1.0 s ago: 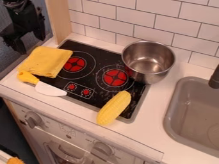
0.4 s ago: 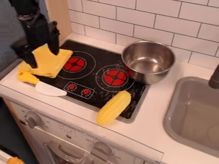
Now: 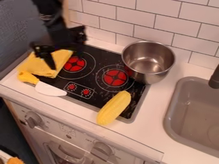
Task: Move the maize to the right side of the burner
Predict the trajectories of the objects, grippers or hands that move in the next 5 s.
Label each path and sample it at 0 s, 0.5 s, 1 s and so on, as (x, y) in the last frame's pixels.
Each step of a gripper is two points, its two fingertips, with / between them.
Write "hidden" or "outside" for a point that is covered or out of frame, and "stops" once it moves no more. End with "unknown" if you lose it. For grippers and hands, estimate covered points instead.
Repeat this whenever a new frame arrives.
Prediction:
yellow toy corn cob: (114, 108) (114, 108) (114, 108) (116, 110) (120, 113) (113, 95) (105, 77) (96, 56) (86, 52) (78, 56) (77, 58)
black robot gripper: (54, 69)/(78, 58) (83, 81)/(113, 76) (109, 99)/(140, 104) (106, 108)/(130, 116) (109, 113)/(131, 118) (102, 95)/(123, 98) (94, 77)/(116, 78) (85, 57)/(107, 55) (76, 55)/(95, 53) (69, 60)/(87, 58) (67, 63)/(87, 60)

